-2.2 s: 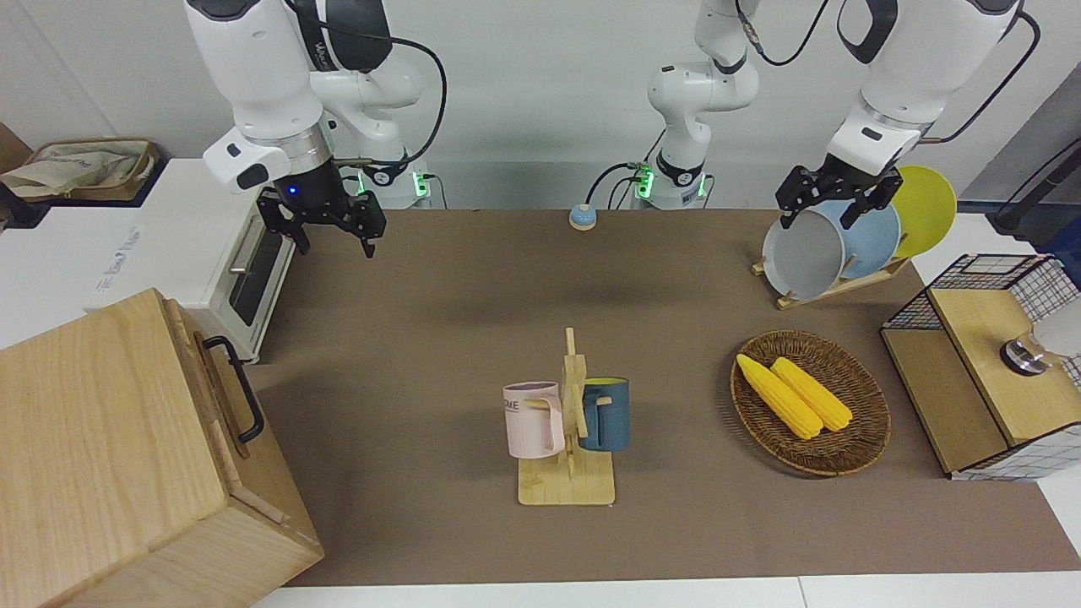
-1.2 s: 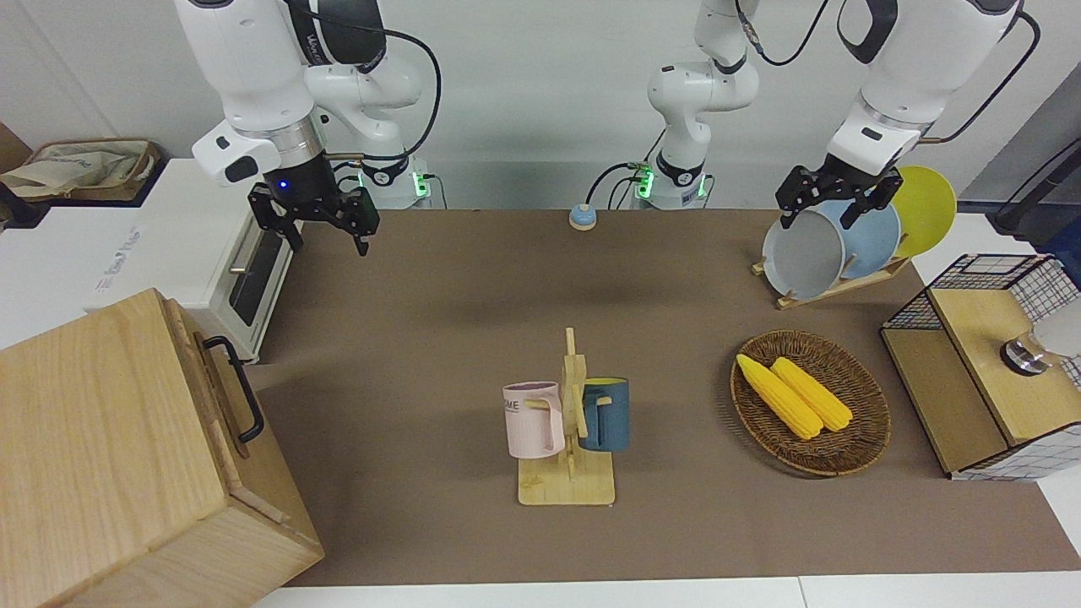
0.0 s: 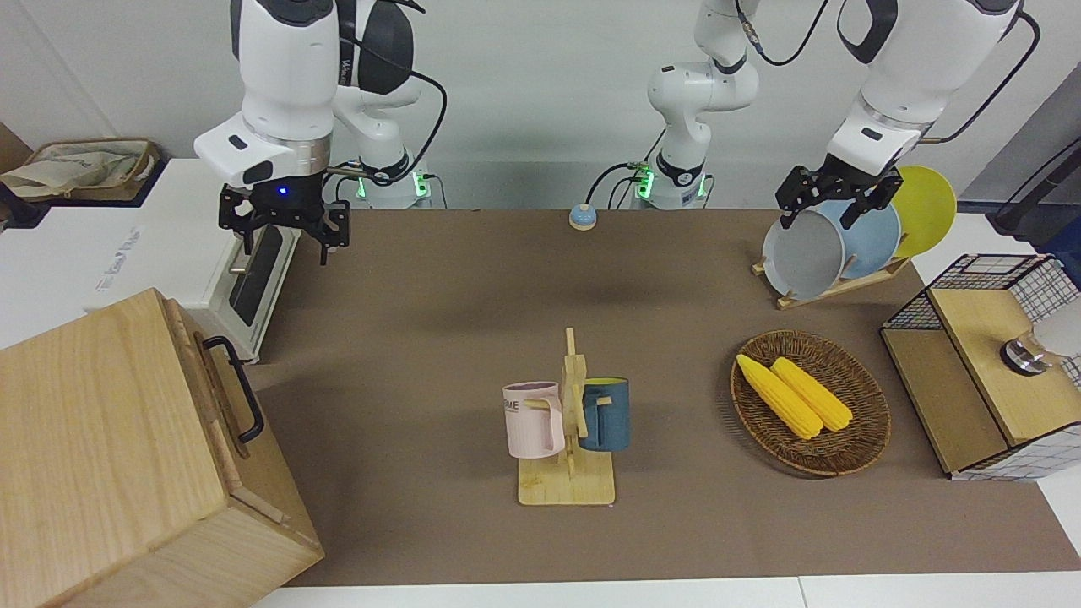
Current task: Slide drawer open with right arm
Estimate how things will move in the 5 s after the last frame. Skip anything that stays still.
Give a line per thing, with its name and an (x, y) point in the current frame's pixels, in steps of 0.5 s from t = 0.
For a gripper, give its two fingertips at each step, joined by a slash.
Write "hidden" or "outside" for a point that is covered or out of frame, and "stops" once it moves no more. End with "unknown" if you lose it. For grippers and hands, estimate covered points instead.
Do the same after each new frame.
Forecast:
wooden drawer with black handle: (142, 449) (142, 449) (142, 449) (142, 449) (142, 449) (142, 449) (142, 449) (142, 449) (146, 447) (165, 438) (204, 419)
small green packet: hidden hidden hidden hidden hidden hidden hidden hidden hidden (202, 399) (245, 378)
robot's right gripper: (253, 251)/(321, 261) (256, 261)/(323, 276) (248, 293)/(304, 311) (252, 323)/(298, 342) (261, 351)/(294, 375) (241, 355)/(270, 382) (217, 370)/(250, 395) (222, 384)/(233, 391) (226, 387)/(233, 391) (250, 375)/(256, 380) (294, 355)/(298, 360)

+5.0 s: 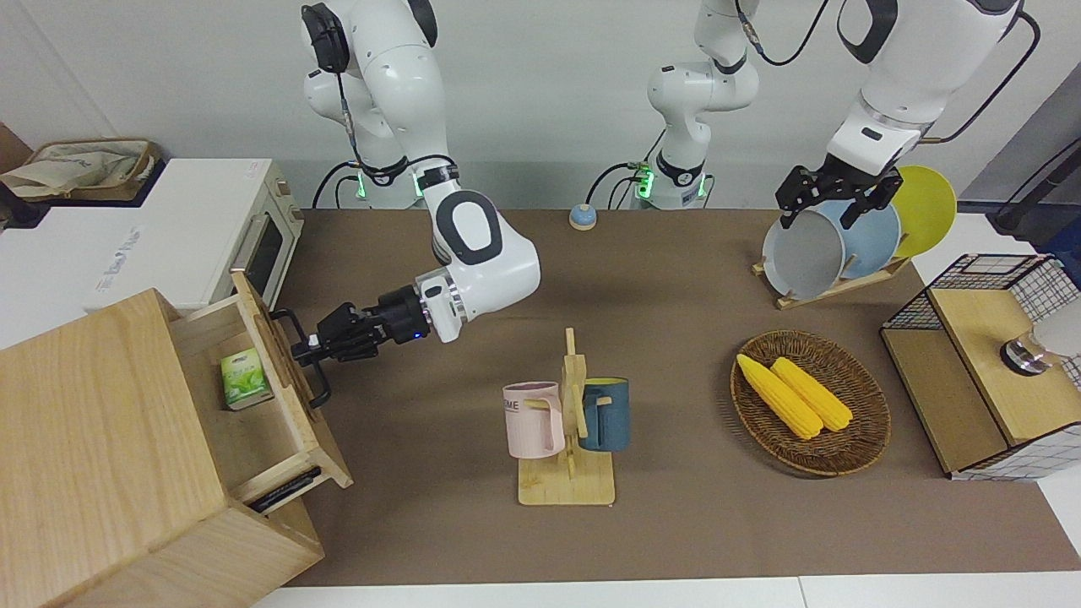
wooden drawer with black handle: (204, 419) (242, 399) (276, 383) (289, 376) (294, 374) stops
small green packet: (245, 378) (288, 358) (325, 340) (340, 333) (346, 330) stops
robot's right gripper: (294, 355)/(298, 360) (336, 334)/(339, 339) (377, 314)/(380, 319) (391, 307)/(393, 312) (402, 301)/(404, 307) (405, 299)/(408, 307) (415, 277)/(424, 309) (416, 275)/(429, 313) (428, 269)/(448, 307) (452, 260)/(486, 292) (424, 238)/(475, 266)

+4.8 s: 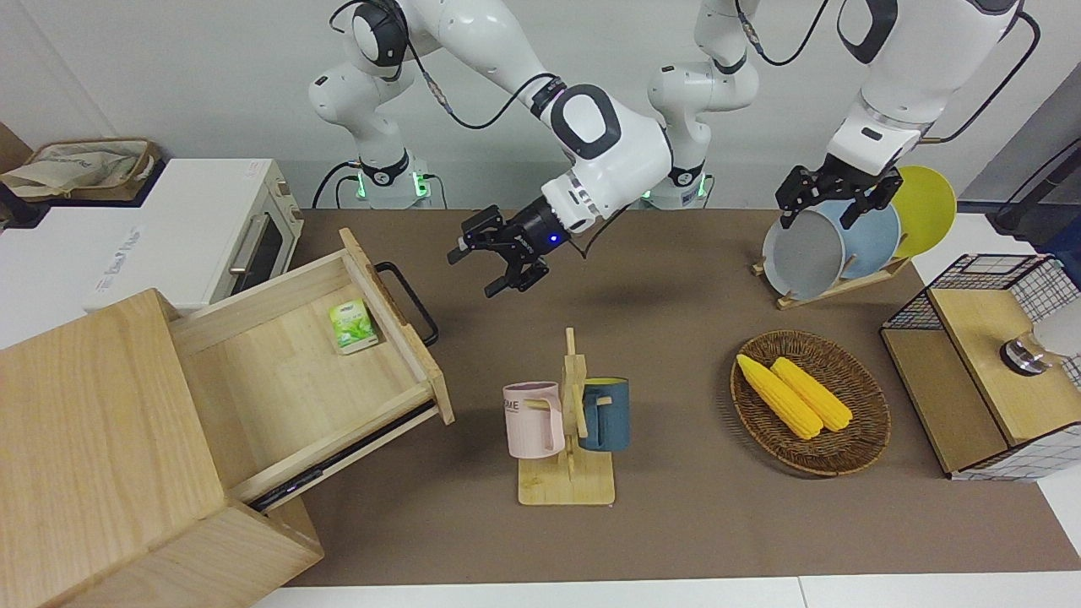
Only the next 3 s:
robot's right gripper: (442, 248)/(487, 277) (394, 218)/(453, 243) (314, 194)/(380, 211) (254, 223)/(320, 227) (262, 257)/(325, 258) (266, 260)/(328, 261) (261, 266)/(325, 265)

